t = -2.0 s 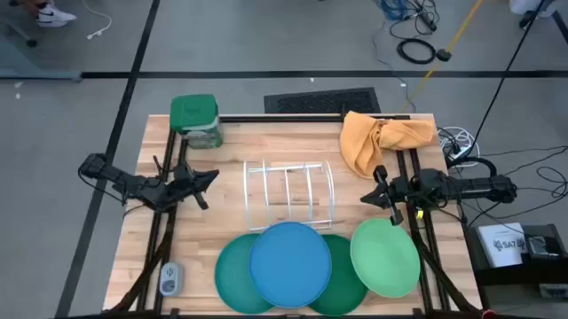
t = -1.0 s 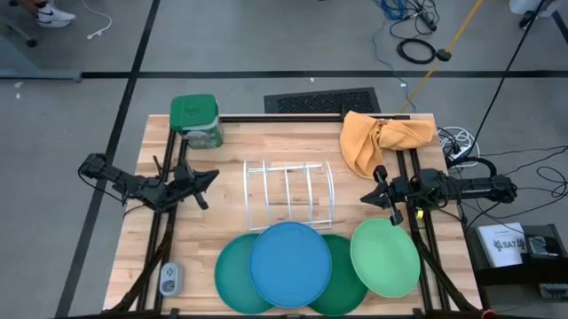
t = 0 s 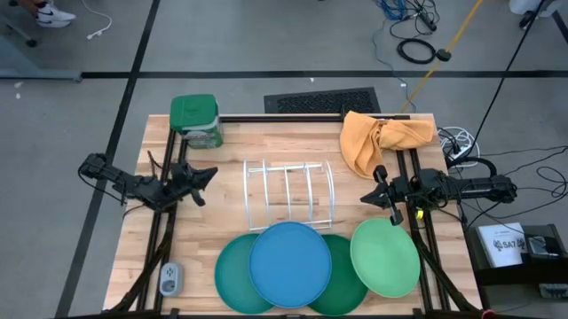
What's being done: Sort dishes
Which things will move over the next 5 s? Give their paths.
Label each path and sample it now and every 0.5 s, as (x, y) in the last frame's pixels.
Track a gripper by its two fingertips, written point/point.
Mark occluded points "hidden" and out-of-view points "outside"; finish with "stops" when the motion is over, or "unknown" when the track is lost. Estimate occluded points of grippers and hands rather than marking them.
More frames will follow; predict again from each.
blue plate: (290, 265) (290, 265) (290, 265) (290, 265) (290, 265) (290, 265) (290, 265) (289, 265) (289, 254) (289, 237) (289, 219)
robot's left gripper: (217, 169)/(217, 169) (209, 168)/(209, 168) (239, 208)/(238, 208) (241, 259)/(241, 260) (250, 278)/(249, 279) (252, 281)/(252, 282) (253, 274)/(246, 288) (258, 272)/(251, 280) (261, 274)/(260, 276) (267, 288)/(267, 288) (261, 253)/(261, 253)

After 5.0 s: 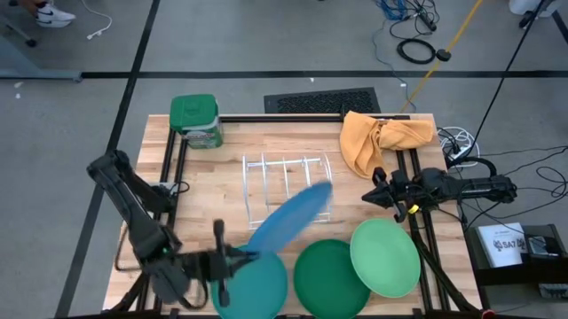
blue plate: (289, 219) (288, 173) (300, 157) (313, 159) (311, 164) (311, 170) (315, 175) stops
robot's left gripper: (261, 253)/(261, 253) (264, 206)/(264, 206) (295, 182)/(295, 182) (307, 178)/(307, 178) (302, 180)/(303, 180) (310, 188)/(311, 188) (312, 193)/(316, 195) (320, 208)/(324, 213) (289, 269)/(287, 277) (268, 266)/(267, 274) (265, 248)/(261, 263)
robot's right gripper: (362, 198)/(362, 198) (396, 181)/(395, 180) (417, 158)/(417, 157) (419, 154)/(419, 153) (411, 152)/(412, 148) (410, 154)/(410, 148) (409, 154)/(409, 148) (406, 155)/(406, 149) stops

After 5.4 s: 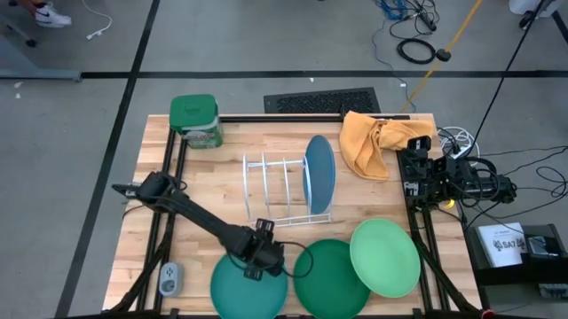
teal plate: (249, 284) (251, 283) (253, 283) (266, 275) (281, 252) (297, 217) (305, 182) (299, 152) (308, 157) stops
robot's left gripper: (269, 241)/(266, 255) (269, 240)/(267, 249) (268, 245)/(268, 246) (272, 236)/(272, 236) (278, 219)/(278, 219) (292, 185)/(292, 185) (300, 143)/(300, 143) (299, 107)/(299, 107) (311, 115)/(311, 115) stops

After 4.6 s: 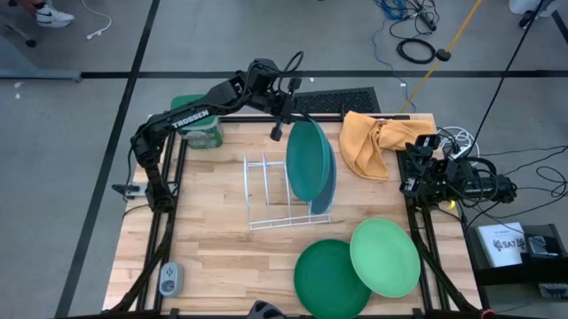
teal plate: (308, 159) (307, 158) (304, 162) (299, 168) (298, 179) stops
robot's left gripper: (312, 119)/(312, 120) (311, 116)/(311, 117) (312, 116)/(310, 120) (312, 117)/(309, 125) (313, 131)/(310, 140) (304, 183)/(298, 192) (322, 238)/(317, 247) (346, 256)/(342, 263) (350, 257)/(345, 264) (352, 260)/(346, 266) (356, 259)/(350, 265)
robot's right gripper: (404, 151)/(406, 145) (404, 151)/(406, 145) (404, 151)/(406, 145) (404, 151)/(406, 145) (404, 151)/(406, 144) (403, 151)/(406, 145) (403, 149)/(406, 143) (404, 149)/(407, 143) (404, 149)/(406, 143) (404, 149)/(407, 143) (389, 159)/(389, 152)

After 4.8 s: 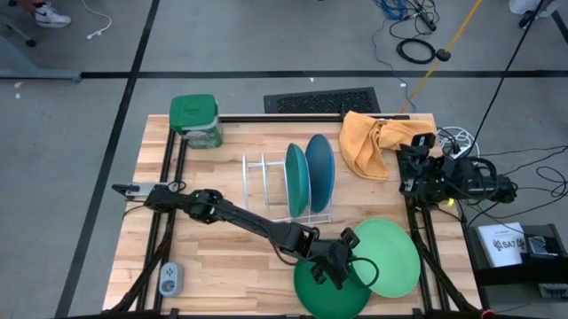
light green plate: (385, 258) (385, 258) (385, 258) (385, 258) (383, 255) (377, 245) (365, 246) (344, 255) (322, 258) (315, 256) (301, 261)
dark green plate: (333, 279) (333, 279) (333, 279) (333, 279) (333, 280) (334, 287) stops
robot's left gripper: (355, 258)/(349, 264) (352, 260)/(347, 267) (301, 229)/(300, 241) (252, 213)/(255, 227) (244, 222)/(248, 236) (244, 222)/(248, 236) (245, 223)/(249, 237) (252, 243)/(252, 256) (267, 252)/(263, 272) (279, 250)/(276, 263) (267, 283)/(267, 284)
robot's right gripper: (398, 152)/(400, 146) (359, 183)/(358, 174) (356, 249)/(352, 237) (360, 274)/(361, 261) (356, 279)/(361, 267) (358, 271)/(358, 270) (368, 270)/(368, 270) (371, 286)/(371, 286) (361, 287)/(361, 287) (357, 285)/(357, 285) (357, 294)/(350, 285)

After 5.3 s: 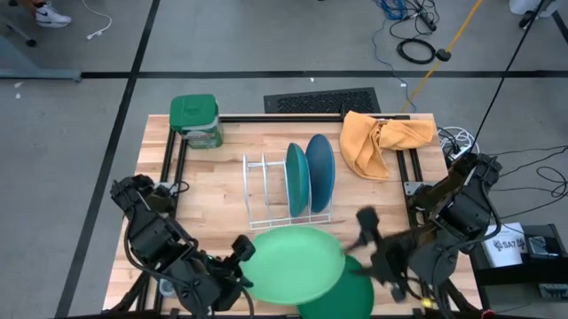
light green plate: (292, 265) (284, 217) (262, 169) (269, 177) (294, 183) (283, 162) (264, 159) (269, 161) (276, 168) (277, 187) (275, 184)
robot's left gripper: (253, 285)/(252, 286) (262, 253)/(262, 254) (260, 215)/(260, 215) (270, 220)/(270, 220) (292, 232)/(293, 233) (275, 202)/(275, 203) (269, 189)/(269, 190) (277, 190)/(278, 190) (282, 196)/(284, 197) (281, 194)/(285, 200) (277, 180)/(285, 186)
robot's right gripper: (348, 271)/(341, 253) (344, 225)/(345, 208) (339, 226)/(340, 211) (329, 242)/(330, 227) (330, 245)/(331, 229) (336, 254)/(336, 238) stops

